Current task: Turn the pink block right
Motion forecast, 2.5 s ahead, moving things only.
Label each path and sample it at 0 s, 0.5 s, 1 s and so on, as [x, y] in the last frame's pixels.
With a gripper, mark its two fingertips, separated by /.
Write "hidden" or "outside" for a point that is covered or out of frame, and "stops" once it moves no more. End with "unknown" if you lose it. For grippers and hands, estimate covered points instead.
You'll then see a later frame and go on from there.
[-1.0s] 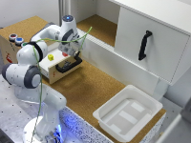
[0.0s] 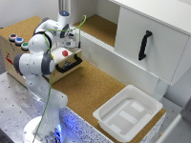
gripper: [69, 45]/[58, 44] [70, 48]/[60, 49] [71, 50]/[62, 51] [72, 50]/[63, 52] [69, 50]/[65, 51] [69, 50]/[65, 49]

